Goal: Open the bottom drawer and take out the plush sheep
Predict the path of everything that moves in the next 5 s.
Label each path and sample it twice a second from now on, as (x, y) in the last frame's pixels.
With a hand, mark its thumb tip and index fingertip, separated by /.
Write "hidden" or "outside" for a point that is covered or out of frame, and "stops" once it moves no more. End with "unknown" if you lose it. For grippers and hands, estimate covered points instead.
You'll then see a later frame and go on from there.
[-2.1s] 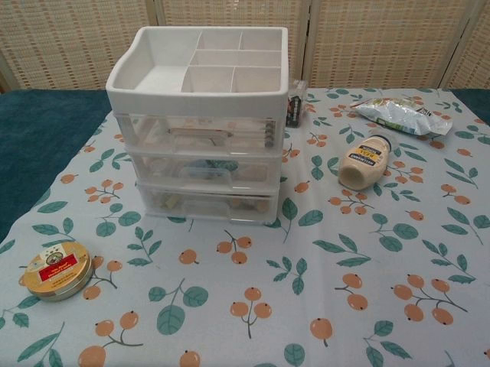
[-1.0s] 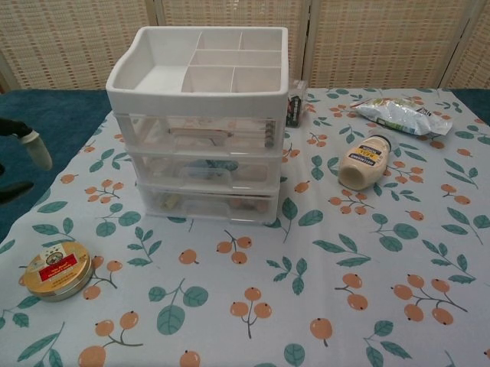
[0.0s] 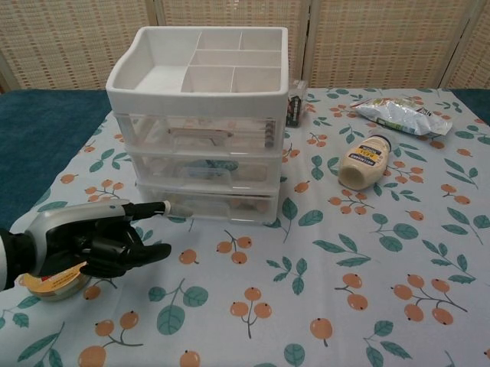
robot hand: (169, 248)/(191, 213) (194, 244)/(204, 216) (210, 232)/(211, 212) (217, 227)/(218, 217) (221, 224)/(222, 217) (221, 219)/(221, 214) (226, 217)/(224, 213) (228, 216)/(224, 212) (224, 220)/(219, 216) (216, 226)/(215, 221) (207, 219)/(217, 208)

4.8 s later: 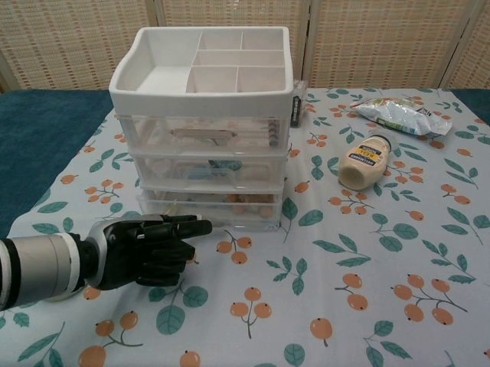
clear plastic drawer: (212, 196) (212, 196) (212, 196) (212, 196) (212, 199) (212, 204) (209, 220) (208, 231) (209, 237) (209, 241) (208, 243)
plush sheep keychain: (252, 196) (252, 196) (252, 196) (252, 196) (251, 197) (251, 201) (252, 215) (254, 225) (256, 232) (257, 238) (256, 240)
blue and white block: (198, 174) (198, 174) (198, 174) (198, 174) (197, 176) (196, 181) (193, 196) (191, 206) (192, 212) (192, 217) (191, 218)
small gold clip: (172, 209) hidden (172, 209) (172, 209) (172, 211) (170, 217) (166, 234) (163, 246) hidden hidden hidden
robot hand: (211, 226)/(216, 221) (201, 208)/(218, 188) (200, 219)/(211, 193) (203, 226)/(215, 200) (203, 232)/(214, 205) (203, 239)/(213, 215) (197, 259)/(210, 235) (195, 278)/(211, 247) (194, 291)/(215, 252) (194, 293)/(221, 244) (196, 265)/(234, 228)

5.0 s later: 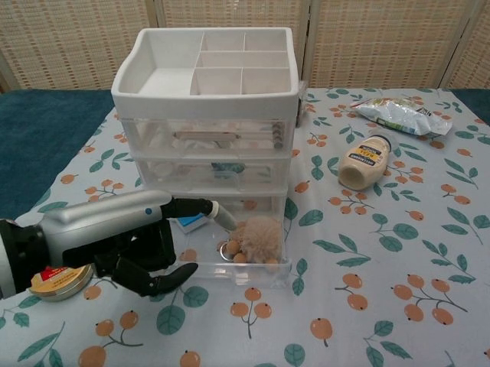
plush sheep keychain: (256, 240) (256, 240) (256, 240) (256, 244) (240, 245) (225, 244) stops
robot hand: (196, 265)/(234, 228) (213, 236)/(269, 222) (224, 239)/(270, 230) (235, 240)/(277, 232) (220, 240)/(261, 234) (194, 235)/(238, 231) (186, 222)/(231, 222) (206, 214)/(236, 188) (216, 221)/(248, 180) (214, 238)/(252, 195) (206, 242)/(250, 208)

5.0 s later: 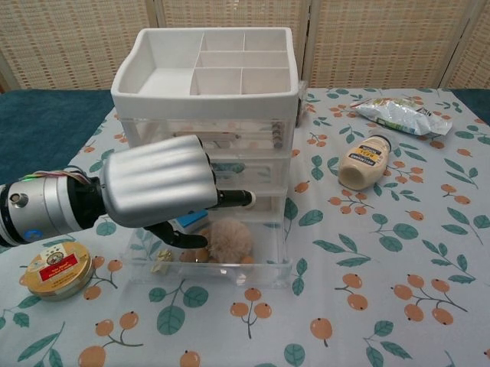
plush sheep keychain: (225, 242) (226, 242) (228, 243) (230, 245) (233, 244) (229, 244) (224, 246) (224, 247) (225, 242) (208, 220) (160, 201)
robot hand: (206, 242)/(250, 208) (200, 246)/(245, 218) (202, 252)/(247, 226) (205, 256)/(247, 232) (211, 257)/(248, 236) (207, 258)/(243, 236) (201, 259)/(236, 236) (200, 259)/(232, 236) (201, 254)/(228, 231) (182, 235)/(208, 205) (132, 219)/(159, 185)

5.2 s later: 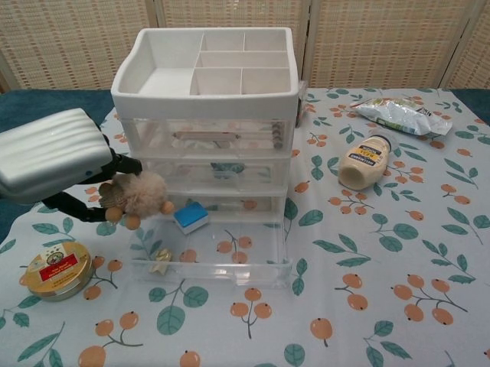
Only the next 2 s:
plush sheep keychain: (136, 196) (93, 193) (108, 201) (114, 203) (114, 203)
robot hand: (107, 215)/(134, 180) (71, 212)/(94, 177) (42, 206)/(70, 145) outside outside

